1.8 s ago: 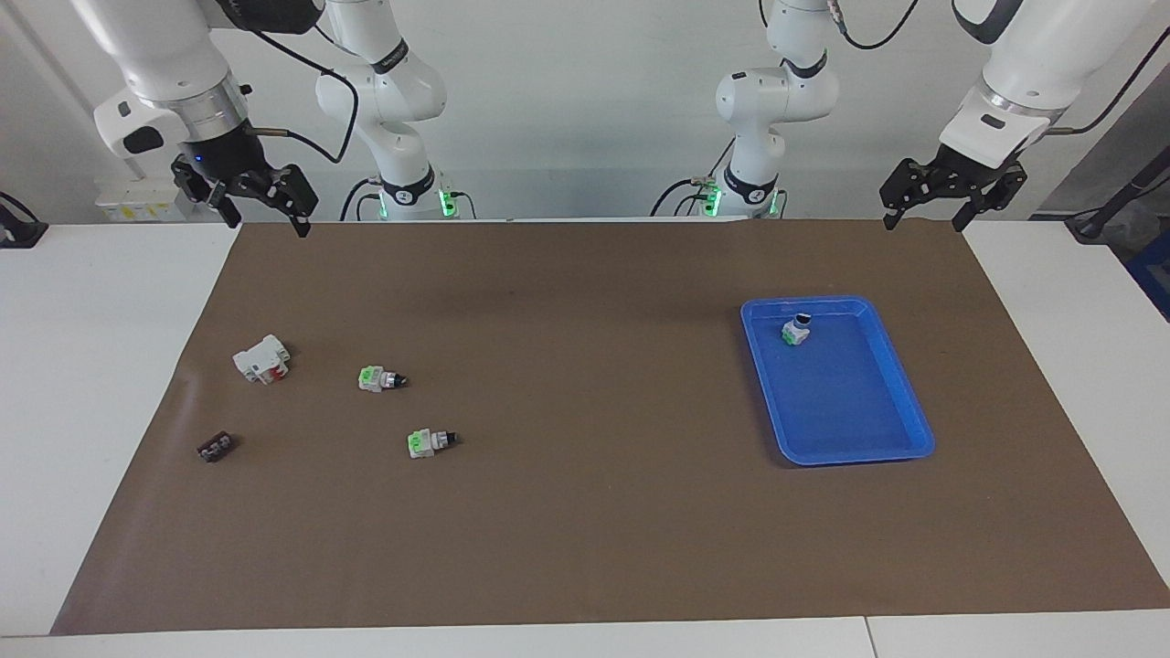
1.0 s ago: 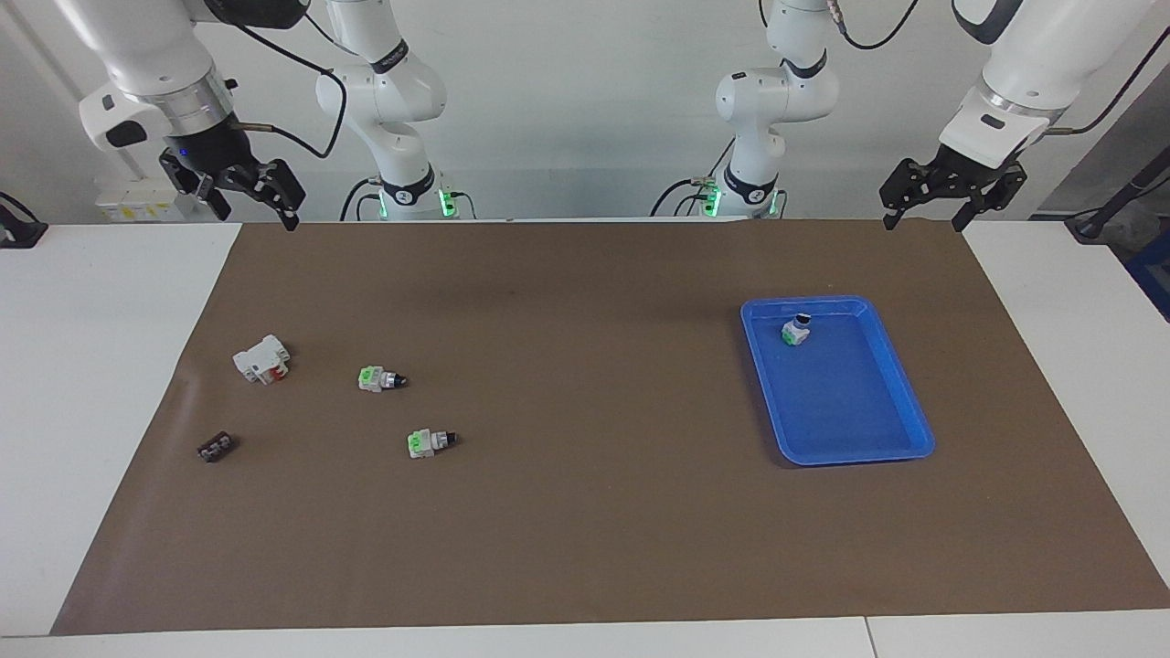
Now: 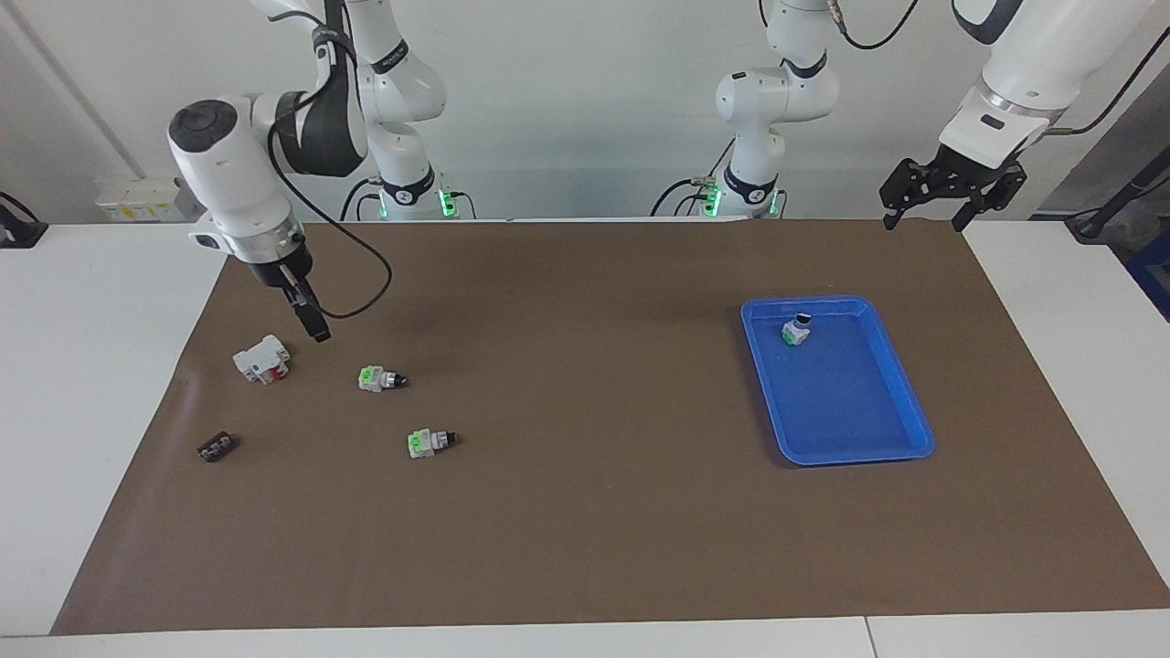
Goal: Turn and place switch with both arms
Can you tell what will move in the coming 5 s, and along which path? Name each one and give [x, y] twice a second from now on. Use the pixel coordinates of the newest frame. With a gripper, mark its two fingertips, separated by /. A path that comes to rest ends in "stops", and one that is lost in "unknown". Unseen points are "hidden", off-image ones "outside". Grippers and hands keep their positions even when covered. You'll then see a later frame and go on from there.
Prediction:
green and white switch with black knob: [380, 378] [380, 378] [380, 378] [380, 378] [416, 366] [464, 341] [548, 268] [598, 229] [661, 222] [686, 216] [687, 215]
robot's left gripper: [900, 212]/[969, 212] [900, 212]/[968, 212] [900, 212]/[968, 212] [900, 212]/[968, 212] [900, 212]/[968, 212] [900, 212]/[968, 212] [899, 210]/[967, 210] [842, 201]/[901, 195] [762, 212]/[791, 183] [749, 229]/[731, 182] [773, 239]/[731, 188]
robot's right gripper: [304, 301]/[323, 338] [370, 365]/[365, 407] [378, 363]/[371, 405] [378, 367]/[376, 400] [381, 374]/[381, 392] [471, 347]/[472, 366] [545, 262]/[548, 281] [598, 235]/[601, 253] [668, 224]/[668, 245] [684, 221]/[685, 242] [684, 221]/[685, 242]

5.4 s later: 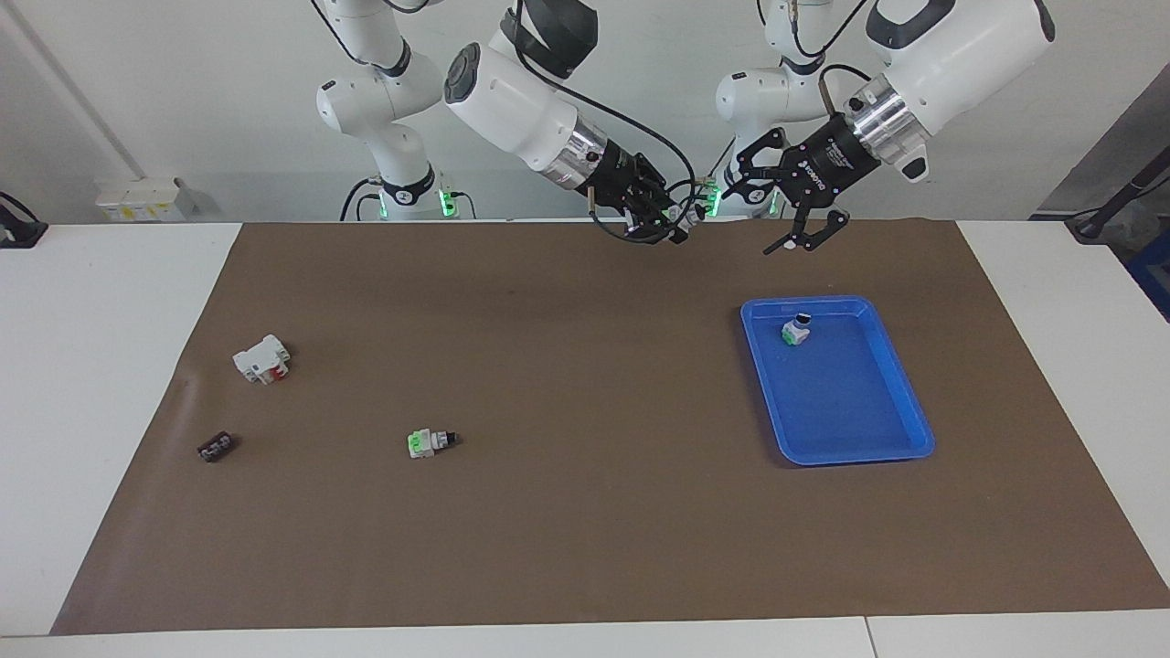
green and white switch with black knob: [687, 214] [687, 214] [686, 214] [686, 214] [686, 213] [685, 211] [682, 207] [678, 198] [676, 193] stops
robot's left gripper: [769, 241]/[728, 191] [730, 225]/[703, 188] [710, 214]/[696, 194] [704, 204]/[700, 199] [704, 204]/[700, 198] [703, 202]/[699, 196] [702, 197]/[699, 191] [699, 186]/[697, 180] [697, 179]/[698, 174] [697, 172]/[698, 169] [696, 169]/[698, 166]
robot's right gripper: [683, 219]/[684, 239] [684, 217]/[684, 239] [683, 217]/[684, 239] [683, 217]/[684, 239] [683, 217]/[684, 238] [683, 215]/[684, 236] [682, 211]/[684, 233] [680, 201]/[682, 223] [679, 196]/[682, 217] stops

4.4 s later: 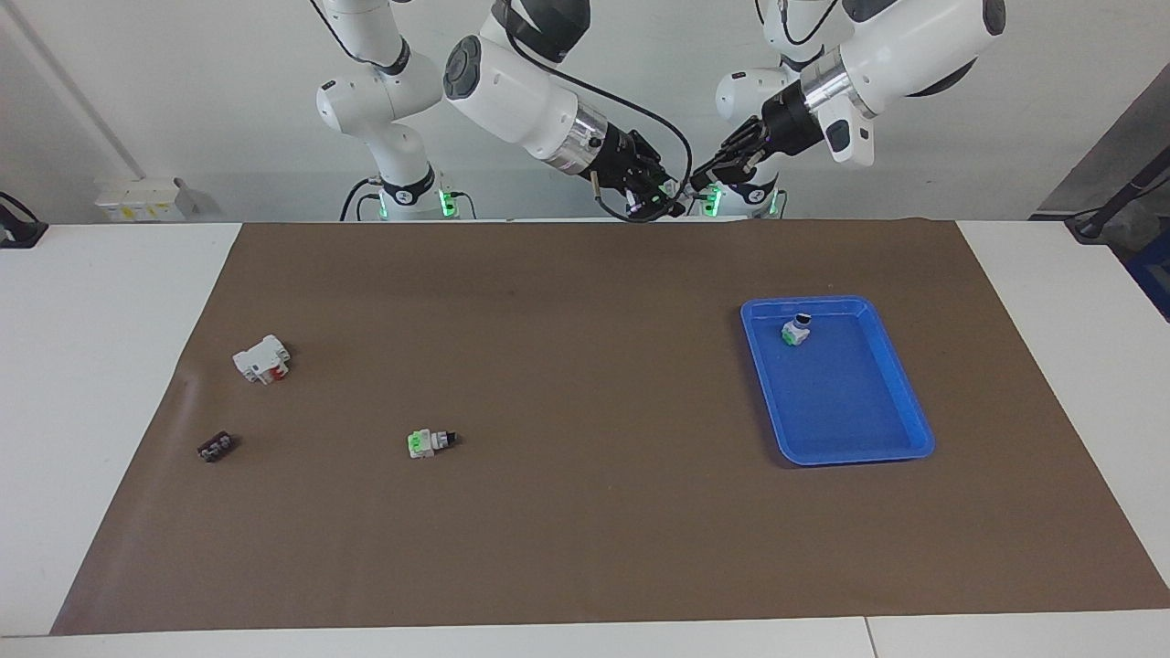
green and white switch with black knob: [676, 190] [676, 187] [676, 185] [680, 177] [680, 177] [670, 168] [674, 176] [699, 211] [742, 263] [793, 313] [832, 339]
robot's left gripper: [697, 173]/[698, 169] [696, 169]/[698, 166] [696, 166]/[699, 164] [698, 158]/[701, 157] [698, 157]/[702, 157] [688, 142]/[692, 142] [692, 139]/[696, 138] [712, 186]/[717, 185] [752, 225]/[758, 226] [807, 294]/[813, 294] [861, 319]/[867, 320]
robot's right gripper: [678, 191]/[682, 213] [678, 188]/[681, 209] [678, 186]/[682, 207] [679, 180]/[683, 201] [680, 179]/[684, 200] [664, 166]/[679, 206] [616, 184]/[636, 217] [555, 224]/[593, 240] [414, 273]/[465, 286] [287, 258]/[352, 264] [226, 233]/[293, 237]

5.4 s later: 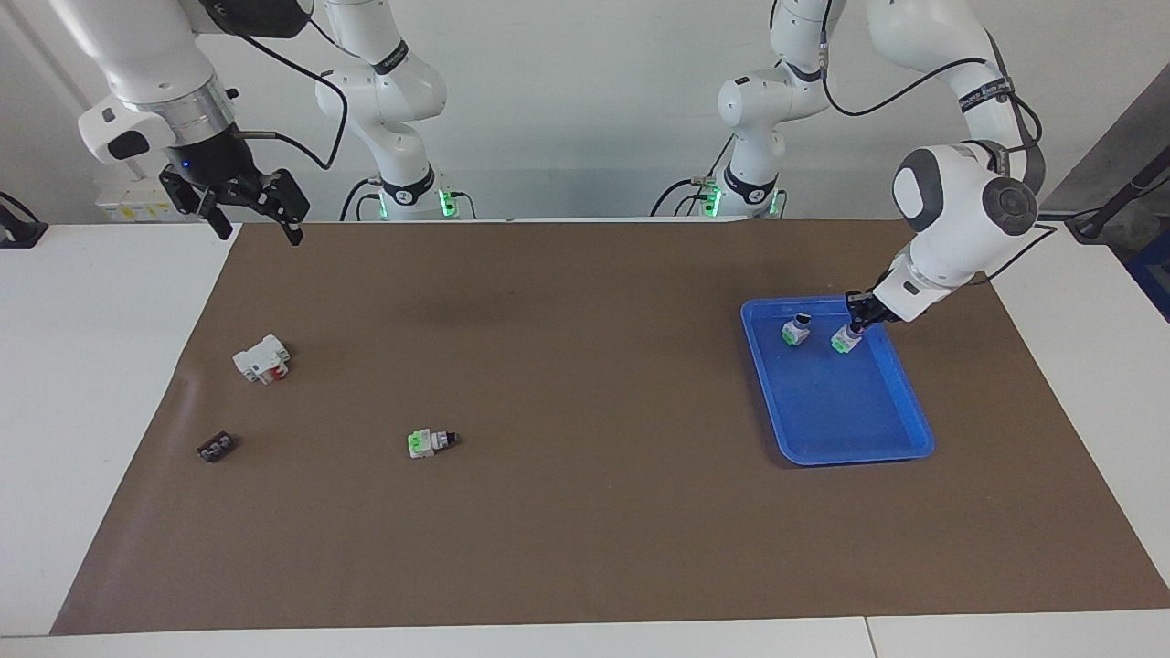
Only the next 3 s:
robot's left gripper: [870, 316]/[876, 316] [860, 309]/[865, 309] [855, 314]/[887, 315] [851, 285]/[915, 291] [871, 223]/[943, 231] [894, 202]/[966, 208] [885, 195]/[956, 198]

